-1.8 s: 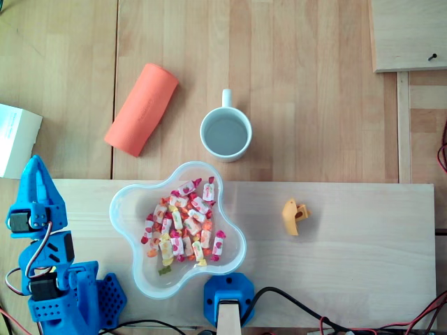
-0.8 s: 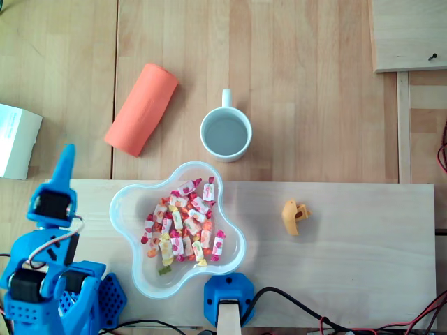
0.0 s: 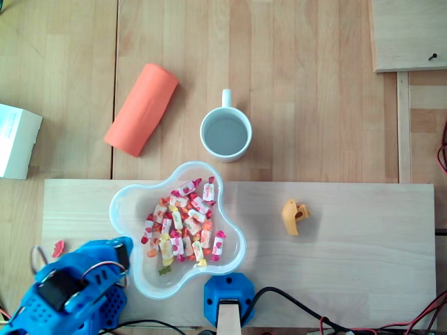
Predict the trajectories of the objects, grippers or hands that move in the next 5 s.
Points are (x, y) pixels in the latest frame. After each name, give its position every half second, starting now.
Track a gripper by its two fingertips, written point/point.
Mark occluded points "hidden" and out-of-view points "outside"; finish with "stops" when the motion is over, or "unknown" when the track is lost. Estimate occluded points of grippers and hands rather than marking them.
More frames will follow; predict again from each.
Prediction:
gripper: (128, 237)/(128, 237) (152, 238)/(155, 238) (156, 236)/(167, 234) (179, 223)/(188, 219) (176, 225)/(185, 220) (174, 228)/(183, 224) (181, 233)/(189, 228) (179, 239)/(188, 234) (173, 242)/(183, 237) (170, 244)/(183, 238) (179, 245)/(191, 239)

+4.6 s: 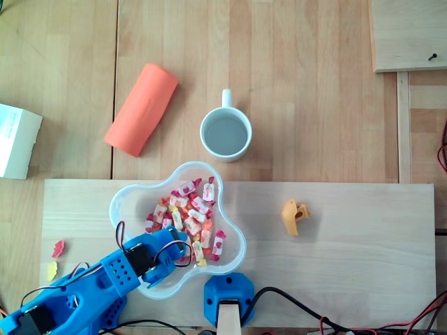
pink and white wrapped candy: (177, 246) hidden hidden hidden hidden hidden hidden hidden hidden (200, 234) (192, 199)
gripper: (170, 244)/(183, 238) (179, 245)/(191, 239) (178, 245)/(190, 239) (174, 247)/(187, 241) (173, 248)/(186, 242) (174, 247)/(186, 241) (172, 248)/(185, 242) (172, 248)/(181, 244) (173, 247)/(181, 244) (191, 237)/(199, 234) (191, 196)/(197, 192)

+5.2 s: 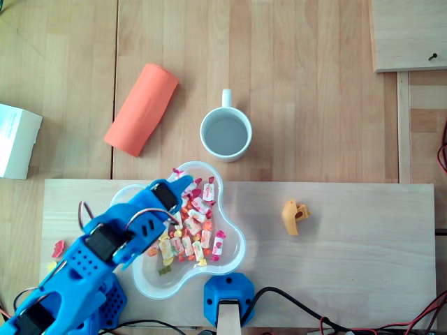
pink and white wrapped candy: (187, 181) (197, 158) (208, 136) (212, 125) (223, 135) (225, 134) (224, 141) (223, 146) stops
gripper: (185, 183)/(190, 178) (211, 156)/(217, 152) (204, 136)/(209, 131) (209, 125)/(215, 120) (221, 134)/(227, 130) (222, 133)/(228, 129) (222, 133)/(229, 128) (222, 133)/(229, 128) (221, 133)/(222, 133) (111, 91)/(112, 90) (16, 137)/(16, 137)

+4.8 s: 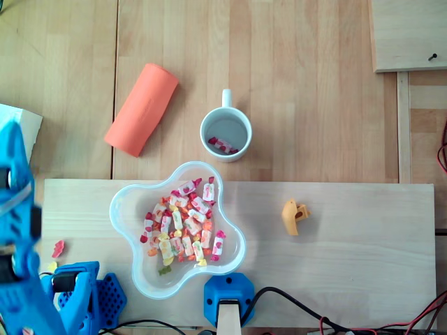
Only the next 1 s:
gripper: (18, 116)/(17, 115) (22, 146)/(22, 146) (21, 149)/(20, 149)

